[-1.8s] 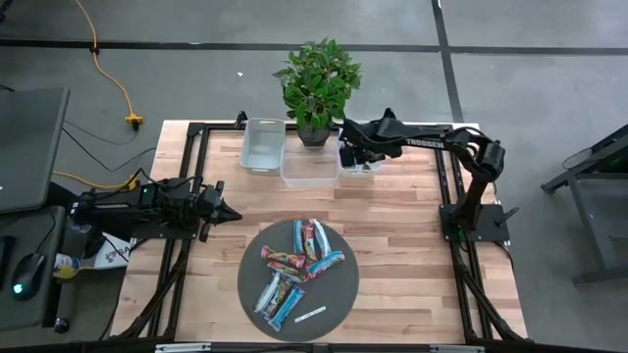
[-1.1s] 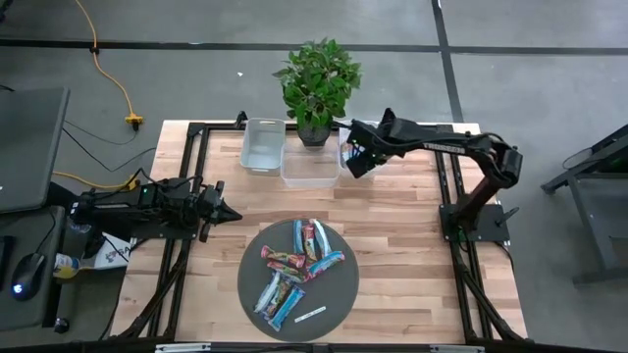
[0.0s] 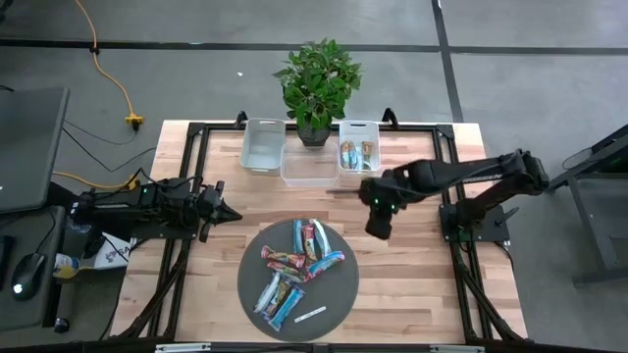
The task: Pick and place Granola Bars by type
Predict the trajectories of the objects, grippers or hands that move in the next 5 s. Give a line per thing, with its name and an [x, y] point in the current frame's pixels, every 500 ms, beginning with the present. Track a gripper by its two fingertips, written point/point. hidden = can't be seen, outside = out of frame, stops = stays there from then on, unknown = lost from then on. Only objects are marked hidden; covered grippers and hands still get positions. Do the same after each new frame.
robot's right gripper: [371, 215]/[373, 208] [377, 231]/[376, 223] [358, 250]/[358, 241] [352, 260]/[351, 253] [352, 253]/[350, 245] [347, 261]/[342, 247] [342, 261]/[336, 248] [338, 269]/[332, 256] [335, 267]/[330, 255] [335, 266]/[333, 259] [333, 265]/[333, 261]

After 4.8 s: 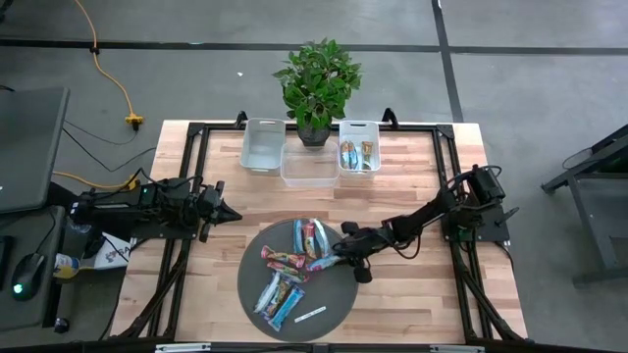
pink and blue granola bar: [325, 262] [323, 267] [319, 254] [323, 231] [322, 205] [315, 179] [316, 175] [315, 165] [307, 164] [311, 165] [313, 169]
robot's right gripper: [334, 264]/[333, 260] [333, 270]/[333, 267] [330, 258]/[330, 255] [335, 235]/[335, 232] [329, 216]/[329, 213] [323, 190]/[324, 188] [327, 179]/[327, 176] [324, 170]/[325, 167] [312, 166]/[312, 163] [318, 164]/[318, 161] [317, 169]/[316, 165]

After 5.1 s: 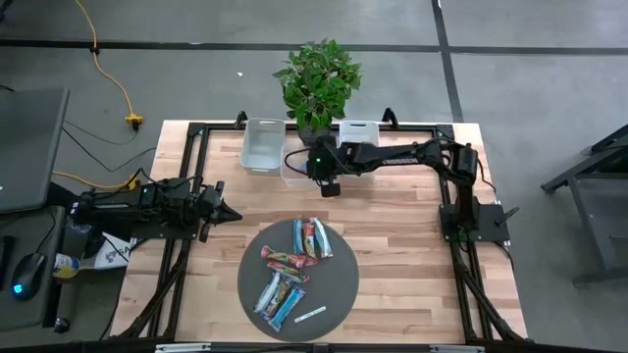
white and blue granola bar: [321, 237] [321, 237] [321, 237] [321, 237] [321, 237] [321, 237] [321, 238] [320, 238] [320, 238] [315, 234] [310, 229]
robot's right gripper: [316, 171]/[316, 166] [313, 176]/[312, 167] [307, 184]/[311, 174] [310, 231]/[317, 225] [317, 239]/[326, 233] [315, 244]/[328, 237] [317, 246]/[329, 239] [319, 246]/[327, 242] [317, 249]/[325, 245] [320, 247]/[323, 245] [314, 242]/[317, 239]

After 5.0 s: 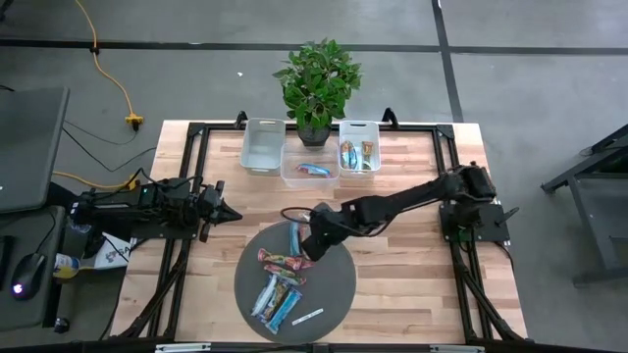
white and blue granola bar: [310, 229] [299, 226] [317, 213] [340, 164] [353, 135] [353, 135] [355, 141] [356, 147] [357, 152] stops
robot's right gripper: [314, 242]/[317, 239] [304, 241]/[305, 237] [322, 228]/[323, 224] [358, 191]/[361, 189] [372, 144]/[375, 143] [360, 145]/[363, 144] [360, 151]/[363, 149] [361, 155]/[368, 151] [363, 160]/[370, 156] [360, 177]/[368, 172] [356, 210]/[363, 205]

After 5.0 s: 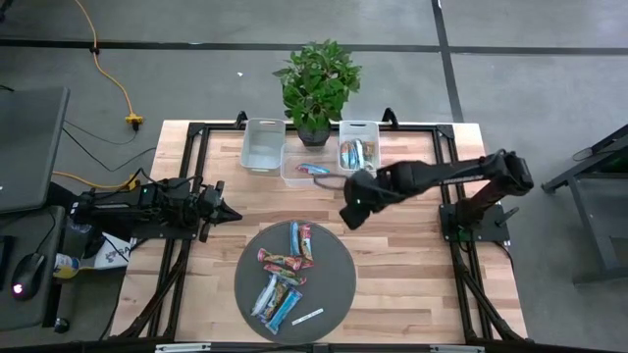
robot's right gripper: [356, 210]/[363, 205] [339, 248]/[342, 238] [307, 257]/[311, 248] [304, 249]/[311, 244] [300, 241]/[310, 235] [300, 241]/[313, 234] [299, 243]/[311, 237] [299, 245]/[308, 241] [300, 243]/[305, 241] [301, 246]/[303, 245] [296, 243]/[297, 242]

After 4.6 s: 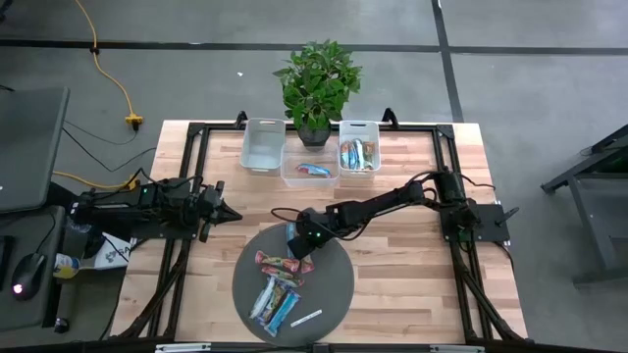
red granola bar: [303, 243] [299, 238] [302, 215] [305, 192] [308, 169] [308, 167] [305, 176] stops
robot's right gripper: [301, 247]/[302, 246] [295, 239]/[295, 238] [299, 210]/[299, 208] [307, 188]/[307, 187] [309, 166]/[309, 165] [307, 164]/[307, 163] [308, 168]/[307, 159] [289, 187]/[294, 178] [289, 215]/[295, 209] [289, 225]/[298, 218] [291, 225]/[301, 219]

